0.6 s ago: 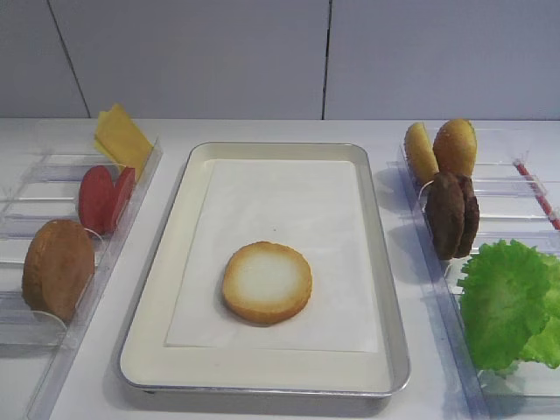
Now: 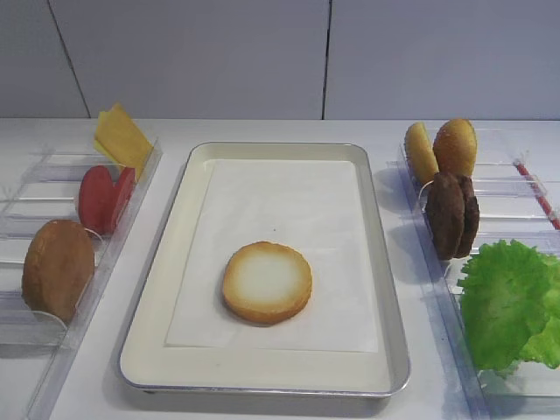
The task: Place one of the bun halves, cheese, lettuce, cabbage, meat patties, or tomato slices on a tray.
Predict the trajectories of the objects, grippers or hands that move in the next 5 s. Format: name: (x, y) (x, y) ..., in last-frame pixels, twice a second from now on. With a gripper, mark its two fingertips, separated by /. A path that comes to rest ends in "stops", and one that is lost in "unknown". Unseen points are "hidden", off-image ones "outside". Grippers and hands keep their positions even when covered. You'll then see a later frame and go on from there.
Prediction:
green lettuce leaf: (504, 304) (504, 304) (504, 304) (504, 304) (504, 304) (504, 304) (504, 304) (505, 298) (504, 234) (446, 174) (325, 206)
robot's right gripper: outside outside outside outside outside (514, 283)/outside (502, 281)/(543, 293) (516, 293)/(521, 294) (532, 211)/(537, 213) (514, 109)/(519, 111) (332, 177)/(337, 178)

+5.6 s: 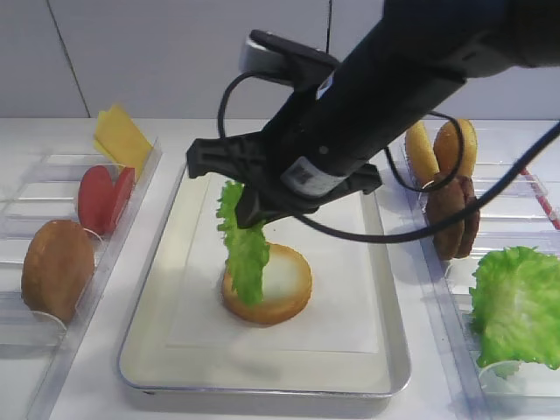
green lettuce leaf: (243, 241) (232, 279) (242, 282) (262, 280) (263, 281) (268, 280) stops
robot's right gripper: (237, 221)/(243, 222) (233, 263)/(238, 262) (262, 257)/(266, 256) (283, 260)/(287, 259) (268, 265)/(293, 259) (271, 254)/(324, 237) (359, 94)/(429, 71) outside outside outside outside

